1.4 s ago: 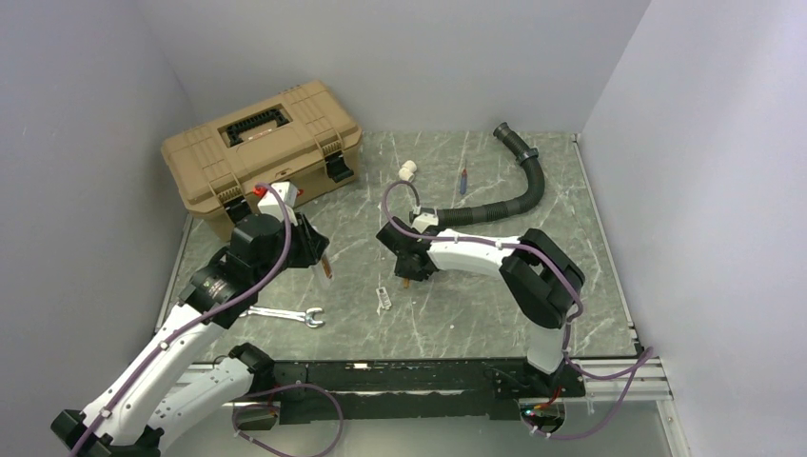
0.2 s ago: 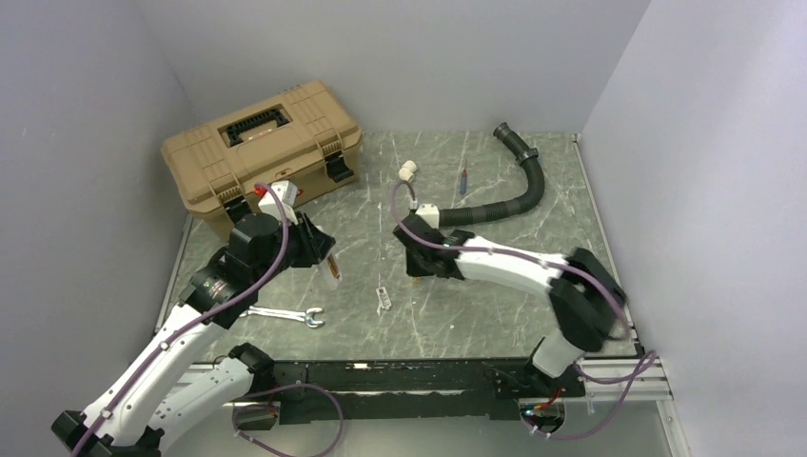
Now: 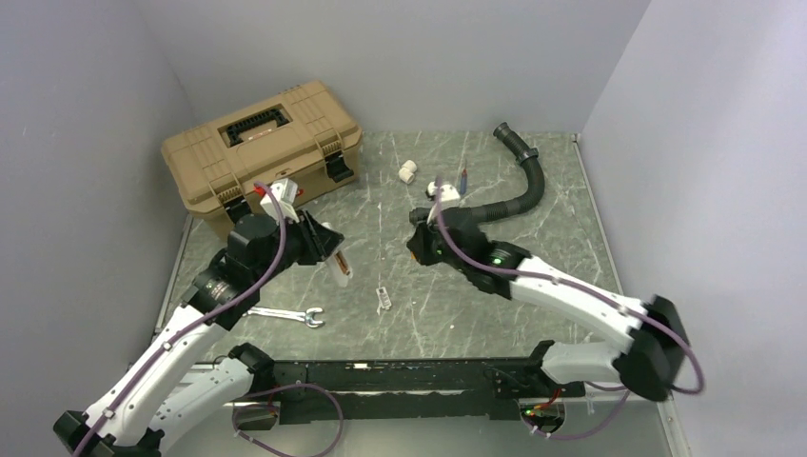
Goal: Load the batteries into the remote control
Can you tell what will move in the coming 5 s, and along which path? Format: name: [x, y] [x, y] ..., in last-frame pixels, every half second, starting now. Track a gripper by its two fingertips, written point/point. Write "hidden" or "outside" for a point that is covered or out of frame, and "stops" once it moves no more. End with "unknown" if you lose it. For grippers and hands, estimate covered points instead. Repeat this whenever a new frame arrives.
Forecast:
white remote control: [337, 255] [354, 253] [372, 251] [384, 251] stops
orange battery: [415, 259] [406, 254] [397, 248] [390, 247] [389, 251] [390, 254] [388, 247] [385, 240] [382, 243] [383, 249] [384, 255]
robot's left gripper: [334, 236]/[341, 235] [373, 238]/[376, 237] [381, 228]/[382, 228] [383, 229]/[384, 229] [383, 231]/[384, 231] [384, 230]/[384, 231] [386, 231]/[386, 233] [388, 231]/[388, 233] [381, 230]/[383, 229] stops
robot's right gripper: [409, 243]/[412, 242] [402, 227]/[404, 225] [391, 242]/[392, 240] [388, 243]/[389, 241] [388, 247]/[389, 245] [391, 256]/[391, 253] [400, 293]/[399, 289] [394, 245]/[395, 241] [382, 243]/[383, 240] stops

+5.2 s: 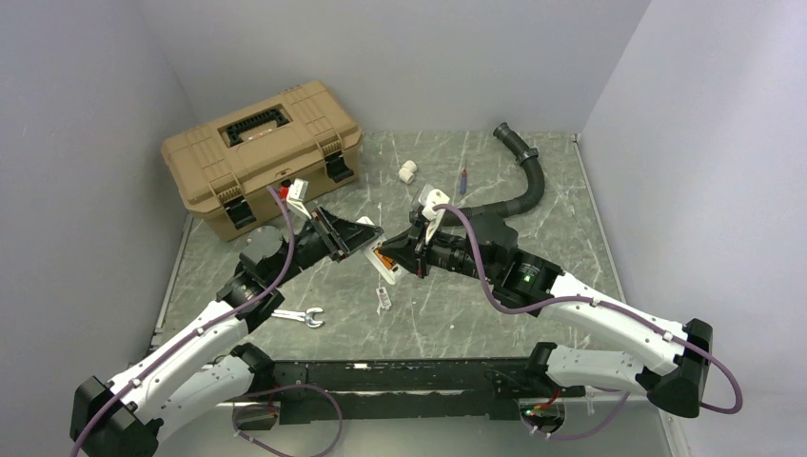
white remote control: [380, 250] [380, 250] [381, 251] [383, 262] [389, 288] [392, 295] stops
orange battery: [385, 258] [386, 259] [387, 260] [389, 270] [392, 296] [396, 304] stops
robot's left gripper: [379, 229]/[381, 228] [378, 229]/[380, 227] [379, 230]/[381, 228] [382, 237]/[384, 235] [399, 269]/[400, 269] [404, 276]/[405, 276] stops
robot's right gripper: [380, 247]/[382, 244] [379, 251]/[383, 243] [380, 251]/[389, 236] [391, 259]/[399, 234] [405, 296]/[404, 277] [399, 305]/[396, 288] [395, 305]/[392, 292] stops

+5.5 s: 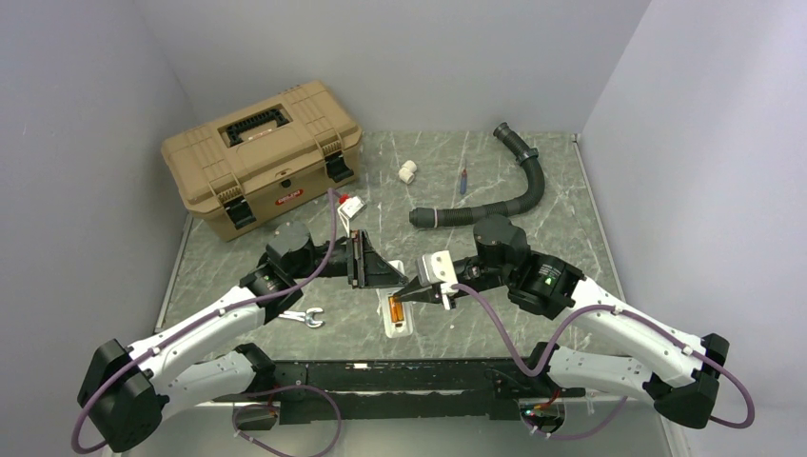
white remote control: [395, 299] [396, 299] [397, 297] [398, 294] [395, 286] [391, 277] [373, 276] [349, 277] [326, 279] stops
orange battery: [398, 308] [400, 308] [401, 306] [402, 304] [399, 296] [396, 287] [378, 284] [355, 285] [332, 285] stops
robot's left gripper: [407, 278]/[408, 278] [409, 278]/[410, 278] [409, 276]/[410, 276] [409, 273]/[410, 273] [407, 262]/[408, 262] [405, 258]/[407, 258] [364, 261]/[367, 260] [320, 258]/[324, 256] stops
robot's right gripper: [394, 300]/[394, 298] [396, 300]/[396, 298] [396, 297]/[396, 296] [397, 296]/[397, 295] [400, 303]/[400, 303] [403, 304]/[402, 301] [401, 273]/[411, 254] [391, 295]/[416, 287] [377, 304]/[397, 297] [378, 303]/[389, 299] [380, 306]/[392, 301]

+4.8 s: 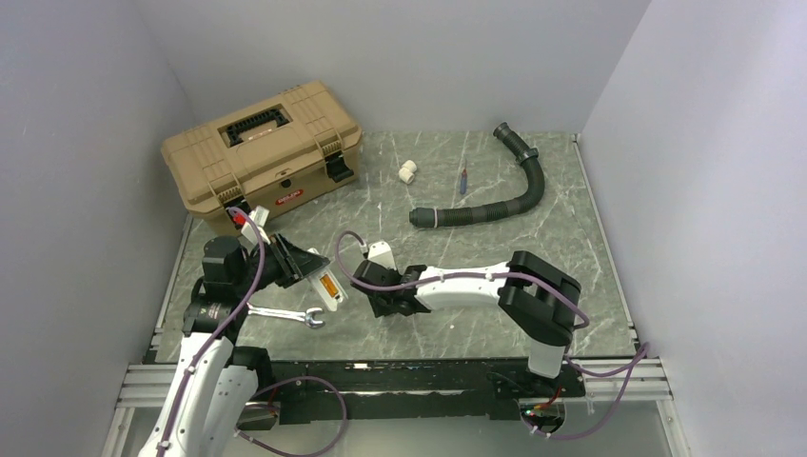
white remote control: [324, 279] [324, 279] [334, 276] [344, 272] [354, 269] [364, 265] stops
orange battery: [330, 285] [330, 285] [340, 281] [351, 277] [361, 273] [371, 269] [371, 269] [371, 269] hidden hidden hidden
robot's left gripper: [323, 261]/[326, 259] [323, 261]/[326, 259] [323, 261]/[326, 259] [327, 259]/[330, 256] [354, 254]/[357, 252] [363, 249]/[364, 246] stops
robot's right gripper: [379, 305]/[391, 300] [380, 306]/[390, 302] [383, 304]/[390, 301] [391, 294]/[399, 290] [385, 282]/[392, 276] [389, 284]/[395, 277] [379, 277]/[386, 271] stops

